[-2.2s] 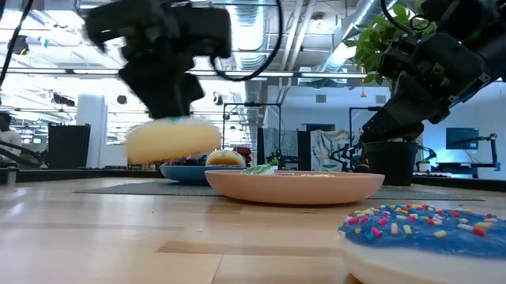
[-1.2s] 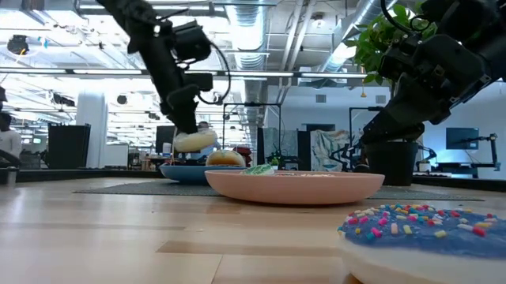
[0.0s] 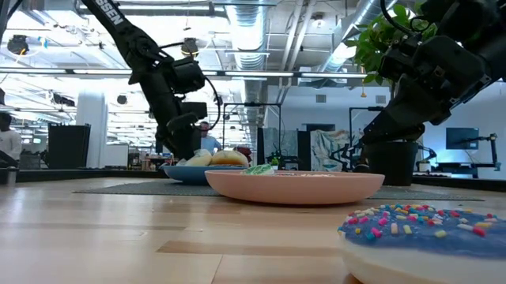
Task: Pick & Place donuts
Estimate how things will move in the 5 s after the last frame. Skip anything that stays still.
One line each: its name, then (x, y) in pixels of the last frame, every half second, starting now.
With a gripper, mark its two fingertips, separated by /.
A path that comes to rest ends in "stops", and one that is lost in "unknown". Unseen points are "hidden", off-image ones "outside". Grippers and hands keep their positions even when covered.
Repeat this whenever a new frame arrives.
robot's left gripper: (189, 165)/(193, 165) (182, 154)/(186, 153) (167, 115)/(174, 111) (141, 98)/(141, 96) (141, 105)/(141, 105) (138, 119)/(138, 119) (135, 123)/(135, 123) (136, 99)/(136, 99) (128, 69)/(128, 69) (128, 74)/(128, 74) (129, 75)/(129, 75)
robot's right gripper: (367, 136)/(364, 142) (367, 136)/(364, 142) (366, 135)/(363, 141) (362, 130)/(359, 137) (330, 72)/(330, 73) (344, 57)/(334, 63) (404, 54)/(369, 88) (411, 40)/(376, 80) (412, 43)/(377, 82) (424, 18)/(347, 74) outside/(360, 143)

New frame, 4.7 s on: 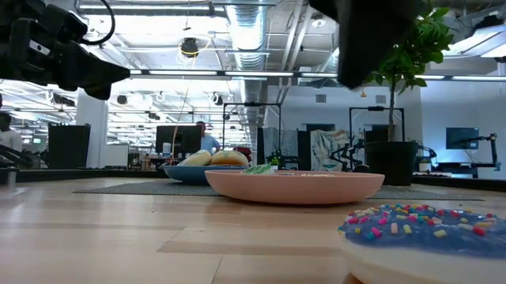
dark blue donut with sprinkles: (431, 248) (431, 248) (431, 248) (430, 248) (429, 247) (422, 245) (409, 239) (338, 161) (308, 141) (329, 151) hidden
robot's right gripper: outside/(358, 96) outside/(356, 160) outside/(349, 219) outside/(370, 228) outside/(401, 241) outside/(404, 242) (493, 274)/(404, 241) (392, 202)/(360, 197) (304, 129)/(301, 131) (351, 170)/(348, 167) (343, 177)/(339, 176)

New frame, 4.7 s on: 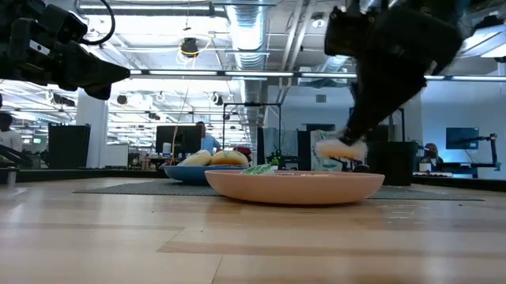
robot's right gripper: (349, 150)/(346, 151) (340, 194)/(336, 192) (319, 156)/(319, 160) (332, 146)/(327, 156) (427, 109)/(426, 121) outside outside outside outside outside outside

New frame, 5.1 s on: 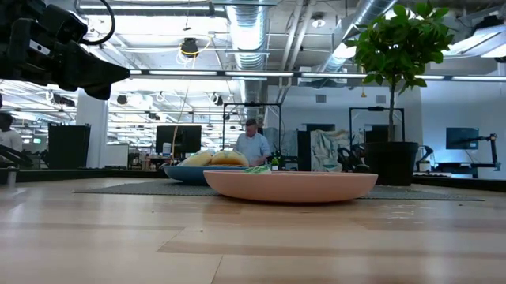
light blue iced donut: hidden hidden (263, 21) (188, 89) (198, 134) (204, 147) (204, 154) (202, 155) (198, 156) stops
robot's right gripper: outside outside outside/(252, 8) (205, 92)/(206, 92) (216, 133)/(219, 133) (213, 133)/(218, 132) (212, 158)/(226, 154) (207, 147)/(227, 143) (211, 141)/(230, 138) (209, 106)/(228, 106) (244, 105)/(245, 105)

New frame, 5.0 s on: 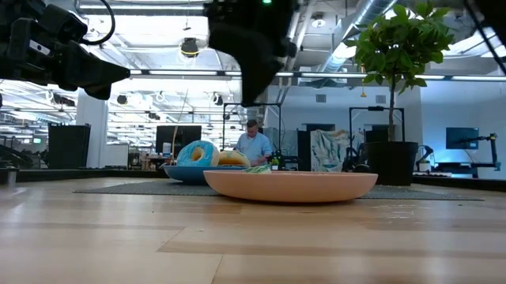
robot's right gripper: (244, 105)/(245, 105) (295, 89)/(295, 89) (342, 101)/(342, 101) (372, 99)/(372, 99) (388, 95)/(388, 95) (410, 101)/(410, 101) stops

